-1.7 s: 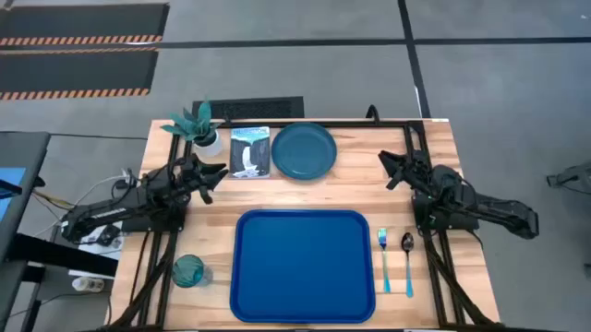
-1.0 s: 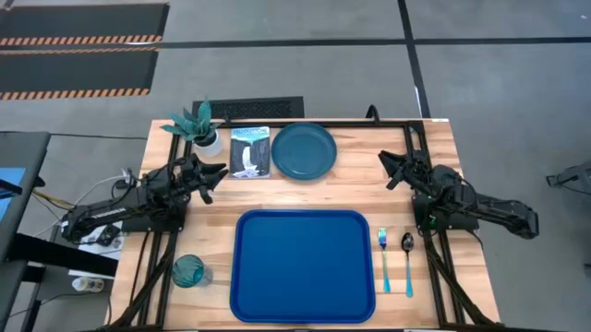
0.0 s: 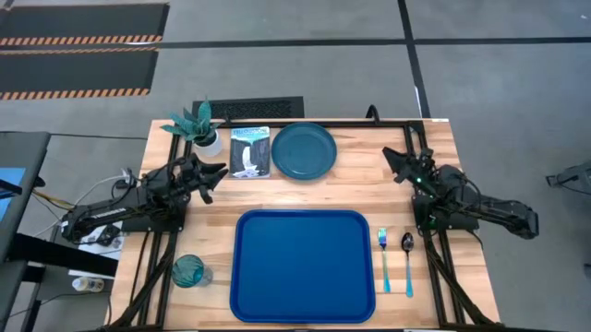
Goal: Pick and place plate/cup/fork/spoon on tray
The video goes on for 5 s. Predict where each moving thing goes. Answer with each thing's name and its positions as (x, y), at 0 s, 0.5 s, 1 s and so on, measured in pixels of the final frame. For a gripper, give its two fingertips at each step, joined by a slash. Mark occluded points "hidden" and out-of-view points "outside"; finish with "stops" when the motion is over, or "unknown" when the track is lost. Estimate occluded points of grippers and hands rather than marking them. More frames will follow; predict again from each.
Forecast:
robot's left gripper: (225, 165)/(227, 170) (222, 158)/(223, 162) (212, 155)/(210, 162) (211, 156)/(208, 171) (205, 165)/(204, 181) (184, 199)/(181, 212) (197, 202)/(195, 216) (193, 221)/(191, 238) (185, 240)/(186, 258) (180, 245)/(182, 261) (183, 253)/(183, 253)
robot's right gripper: (383, 149)/(384, 148) (384, 148)/(386, 147) (399, 133)/(401, 130) (350, 142)/(355, 133) (288, 186)/(290, 168) (252, 216)/(253, 197) (254, 216)/(256, 198) (263, 220)/(265, 202) (262, 219)/(264, 201) stops

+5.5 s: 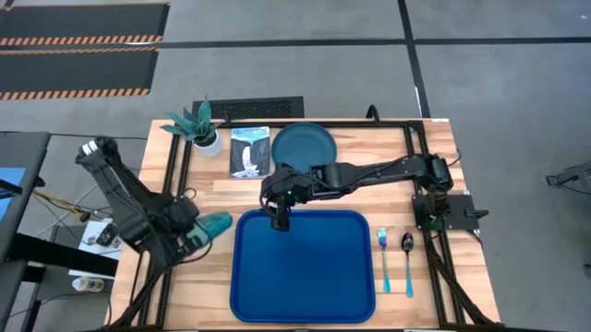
teal glass cup: (208, 229) (218, 225) (229, 222) (239, 219) (247, 220) (250, 220) stops
robot's left gripper: (195, 219)/(195, 219) (231, 210)/(231, 210) (249, 199)/(249, 199) (241, 209)/(241, 209) (252, 205)/(252, 205) (251, 209)/(251, 209) (251, 211)/(251, 211) (252, 205)/(252, 206) (254, 200)/(253, 211) (261, 193)/(261, 208) (256, 168)/(258, 183)
robot's right gripper: (260, 210)/(262, 192) (286, 216)/(289, 198) (326, 222)/(331, 204) (335, 237)/(339, 218) (345, 229)/(346, 208) (369, 220)/(375, 201) (363, 233)/(369, 214) (360, 234)/(367, 215) (360, 233)/(366, 214) (355, 224)/(363, 206) (353, 171)/(368, 159)

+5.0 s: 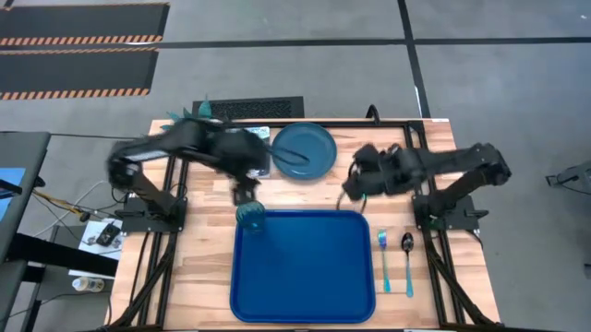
round teal plate: (304, 150) (304, 150) (304, 150) (304, 150) (301, 155) (306, 148) (313, 132) (320, 113) (318, 128) (314, 170) (316, 212)
robot's left gripper: (256, 168)/(258, 183) (199, 138)/(204, 150) (202, 147)/(208, 159) (210, 153)/(217, 164) stops
robot's right gripper: (353, 171)/(368, 159) (342, 145)/(356, 143) (327, 159)/(340, 157) (326, 162)/(335, 161) (331, 157)/(331, 157) (334, 148)/(334, 148) (345, 127)/(346, 127) (351, 114)/(352, 114) (350, 121)/(351, 121) (341, 155)/(342, 154) (345, 188)/(345, 188)

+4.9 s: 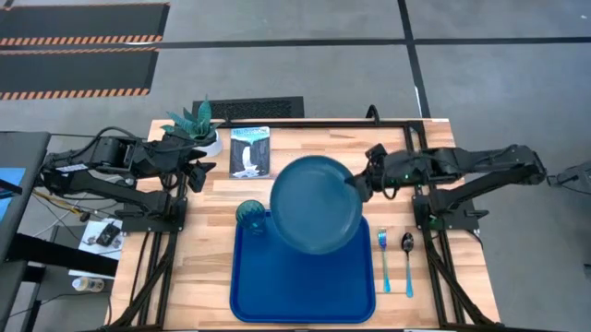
round teal plate: (316, 205) (315, 239) (309, 259) (300, 266) (291, 274) (289, 272) stops
robot's right gripper: (344, 181)/(344, 181) (341, 215)/(342, 215) (337, 233)/(338, 232) (325, 245)/(326, 245) (311, 245)/(312, 244) (309, 244)/(310, 244) stops

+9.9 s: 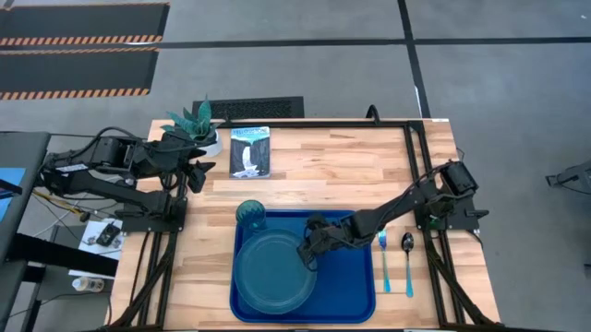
robot's right gripper: (300, 245)/(301, 244) (297, 247)/(298, 247) (297, 248)/(298, 247) (297, 248)/(298, 247) (295, 248)/(299, 245) (294, 251)/(301, 245) (297, 250)/(304, 243) (316, 230)/(326, 222) (361, 229)/(370, 219) (380, 224)/(385, 214) (385, 229)/(389, 217)

